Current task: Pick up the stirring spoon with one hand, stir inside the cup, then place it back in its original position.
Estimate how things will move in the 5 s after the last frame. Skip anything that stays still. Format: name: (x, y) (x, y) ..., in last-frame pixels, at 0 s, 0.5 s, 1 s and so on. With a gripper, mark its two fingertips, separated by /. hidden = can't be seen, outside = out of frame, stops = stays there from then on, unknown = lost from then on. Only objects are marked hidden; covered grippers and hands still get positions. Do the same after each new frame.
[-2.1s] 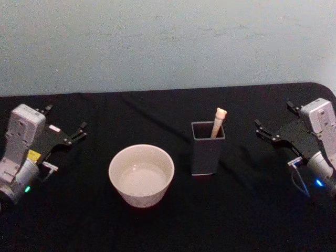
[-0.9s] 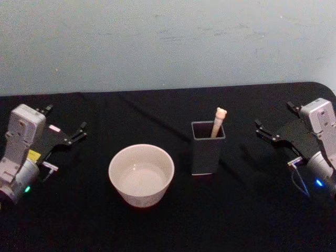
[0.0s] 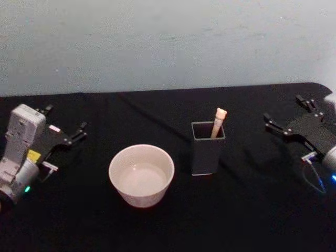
metal spoon with cream handle: (213, 138) (213, 138) (213, 138) (213, 138) (213, 138) (213, 138) (213, 138) (214, 137) (216, 138) (216, 138) (214, 125)
robot's right gripper: (268, 116)/(299, 99) (259, 140)/(287, 118) (232, 137)/(258, 116) (216, 126)/(242, 109) (210, 123)/(236, 107) (211, 123)/(236, 108) (212, 122)/(234, 108) (218, 118)/(228, 112) (221, 117)/(227, 113) (219, 117)/(225, 113) (221, 101)/(227, 98)

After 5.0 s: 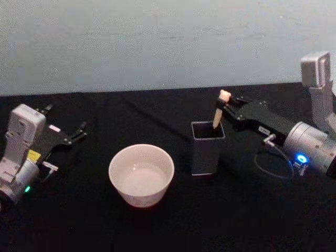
metal spoon with cream handle: (214, 125) (209, 97) (181, 102) (158, 143) (147, 145) (137, 147) (135, 151) (145, 156) (152, 159) (140, 152) (132, 148)
robot's right gripper: (221, 101)/(227, 98) (219, 70)/(225, 67) (190, 75)/(196, 72) (159, 120)/(164, 114) (142, 143)/(146, 137) (122, 141)/(127, 135) (134, 120)/(140, 115) (155, 126)/(160, 121) (147, 143)/(152, 138) (124, 144)/(129, 138) (130, 120)/(135, 115)

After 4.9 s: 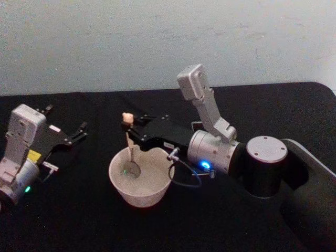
metal spoon with cream handle: (131, 146) (137, 155) (143, 163) (148, 163) (152, 157) (156, 151) (147, 162) (131, 161) (139, 155) (152, 149) (163, 124)
robot's right gripper: (127, 123)/(132, 118) (148, 117)/(153, 112) (154, 140)/(159, 134) (131, 144)/(135, 138) (133, 120)/(139, 116) (154, 123)/(159, 118) (149, 143)/(154, 138) (127, 143)/(132, 137) (138, 124)/(143, 120) (154, 126)/(159, 121) (165, 101)/(171, 99)

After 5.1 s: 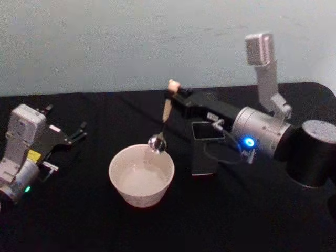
metal spoon with cream handle: (165, 118) (189, 86) (209, 94) (218, 106) (212, 121) (211, 133) (212, 137) stops
robot's right gripper: (170, 92)/(176, 90) (201, 57)/(207, 56) (229, 64)/(234, 62) (227, 79)/(233, 78) (221, 97)/(226, 95) (218, 110)/(224, 108) (217, 116)/(223, 115) (217, 116)/(223, 114) (211, 117)/(227, 112) (207, 119)/(232, 111) (233, 71)/(261, 69)

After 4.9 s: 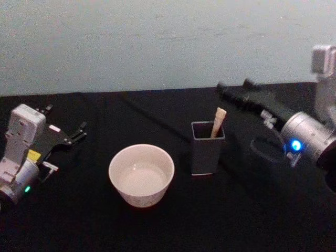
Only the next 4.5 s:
robot's right gripper: (223, 84)/(249, 80) (252, 97)/(284, 92) (251, 120)/(282, 114) stops

